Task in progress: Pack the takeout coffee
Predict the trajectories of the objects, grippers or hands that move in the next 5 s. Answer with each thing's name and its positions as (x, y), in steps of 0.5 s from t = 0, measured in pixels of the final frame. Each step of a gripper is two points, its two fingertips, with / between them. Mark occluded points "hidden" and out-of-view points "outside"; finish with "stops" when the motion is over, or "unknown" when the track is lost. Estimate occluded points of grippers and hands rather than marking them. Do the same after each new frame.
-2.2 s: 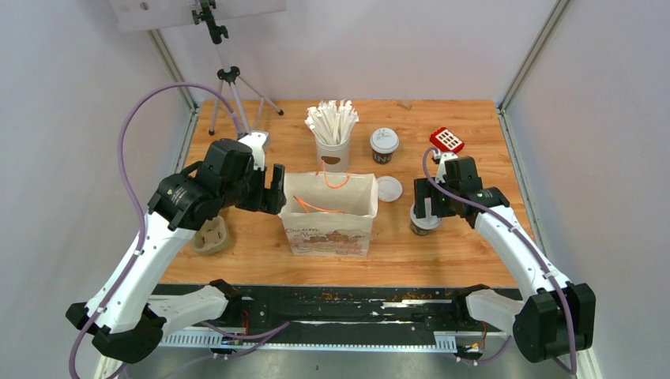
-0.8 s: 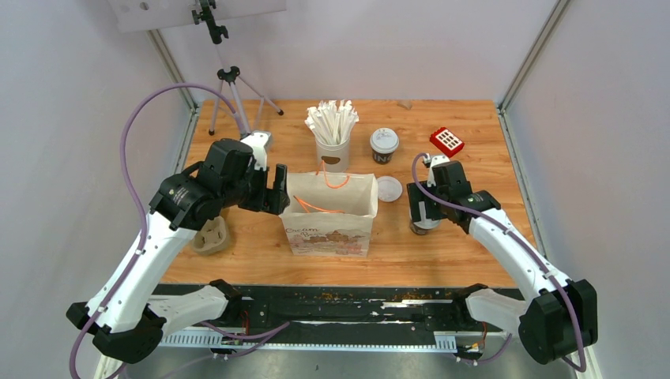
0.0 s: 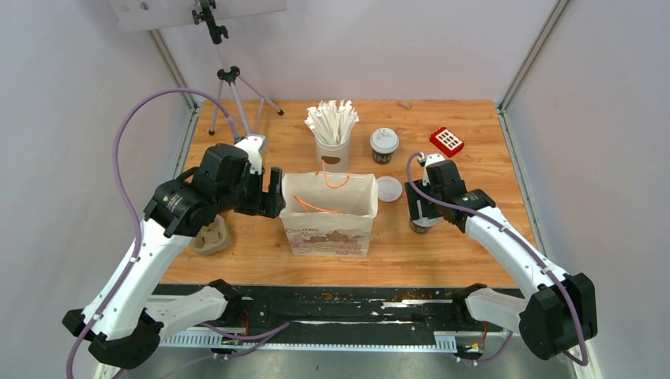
dark coffee cup with white lid: (424, 219) (421, 207) (406, 190) (389, 183) (366, 188) (345, 183) (338, 180) (338, 196) (331, 217) (337, 224) (339, 224)
robot's left gripper: (255, 198)/(284, 203) (259, 195)/(285, 198) (267, 189)/(289, 191) (269, 188)/(289, 189) (275, 189)/(292, 190) (275, 193)/(291, 193) (277, 193)/(291, 193) (271, 192)/(287, 193) (267, 199)/(289, 202) (264, 201)/(282, 202) (283, 201)/(283, 201)
robot's right gripper: (412, 211)/(437, 206) (416, 197)/(442, 192) (409, 171)/(436, 162) (390, 189)/(414, 174) (366, 194)/(387, 175) (343, 198)/(361, 174) (338, 189)/(355, 163) (337, 207)/(350, 180) (331, 231)/(341, 201) (337, 237)/(346, 207) (336, 241)/(343, 211)

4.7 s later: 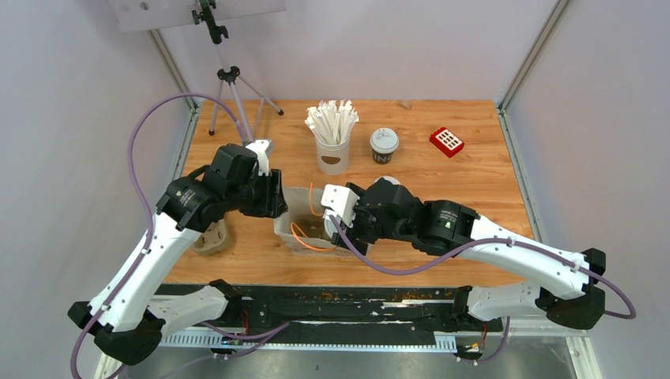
paper bag with orange handles: (323, 221) (321, 220) (321, 217) (321, 226) (320, 234) (320, 237) (322, 238) (322, 238) (323, 239) (326, 237) (328, 237)
robot's left gripper: (270, 205)/(287, 207) (285, 197)/(285, 197) (278, 198)/(291, 203) (265, 216)/(286, 223) (267, 223)/(283, 228) (281, 232)/(281, 232) (282, 235)/(282, 235) (277, 234)/(284, 239) (281, 240)/(283, 241) stops
robot's right gripper: (340, 238)/(348, 208) (330, 237)/(336, 207) (327, 236)/(334, 208) (327, 251)/(331, 222) (330, 256)/(333, 227) (324, 254)/(327, 226) (319, 248)/(320, 220) (324, 252)/(324, 225) (327, 254)/(326, 227) (324, 247)/(321, 220) (345, 253)/(341, 227)

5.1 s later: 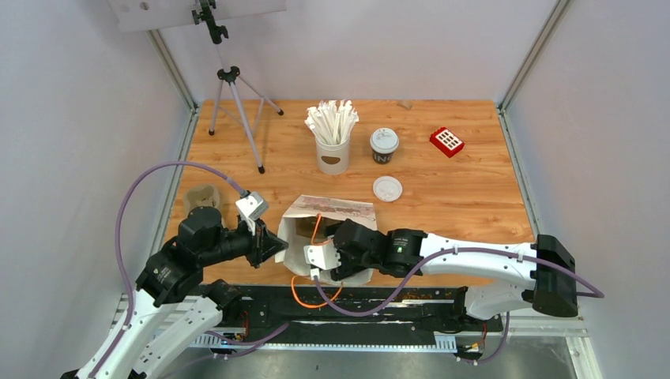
robot's right gripper: (346, 254)/(342, 228) (348, 247)/(344, 221) (351, 248)/(345, 223) (354, 244)/(350, 219) (353, 242)/(349, 216) (355, 241)/(352, 215) (357, 240)/(355, 214) (359, 239)/(356, 214) (358, 238)/(356, 213) (357, 235)/(355, 210) (356, 232)/(356, 207)

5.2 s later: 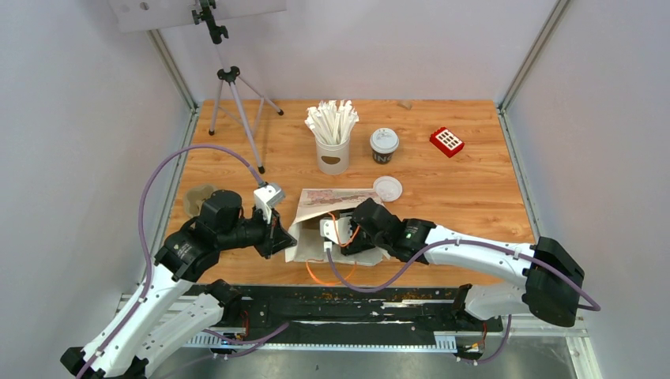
robot's left gripper: (296, 241)/(296, 241) (297, 241)/(297, 241) (298, 240)/(298, 240) (299, 239)/(299, 239) (300, 236)/(300, 236) (300, 233)/(300, 233) (299, 228)/(299, 228) (293, 223)/(293, 223) (291, 237)/(291, 237) (295, 241)/(296, 242) (297, 241)/(298, 242)

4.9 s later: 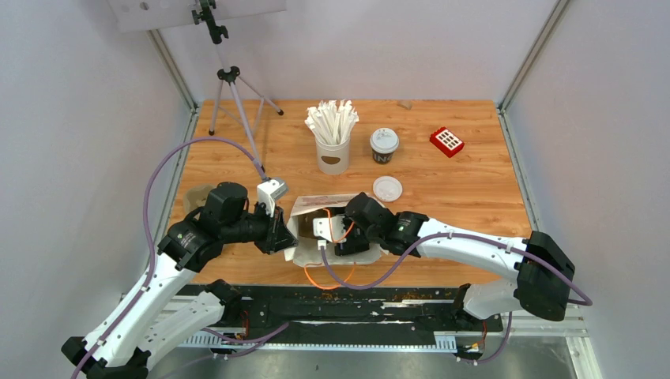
robot's left gripper: (297, 241)/(298, 242) (298, 240)/(299, 241) (298, 240)/(298, 241) (298, 239)/(299, 240) (298, 236)/(299, 237) (299, 231)/(300, 232) (297, 232)/(298, 232) (295, 229)/(296, 229) stops
robot's right gripper: (349, 237)/(347, 213) (350, 240)/(347, 208) (349, 241)/(345, 207) (345, 238)/(341, 209) (339, 235)/(336, 211) (329, 234)/(327, 211) (314, 213)/(317, 185) (312, 171)/(327, 143) (371, 124)/(404, 111) (372, 140)/(397, 131) (372, 134)/(398, 124)

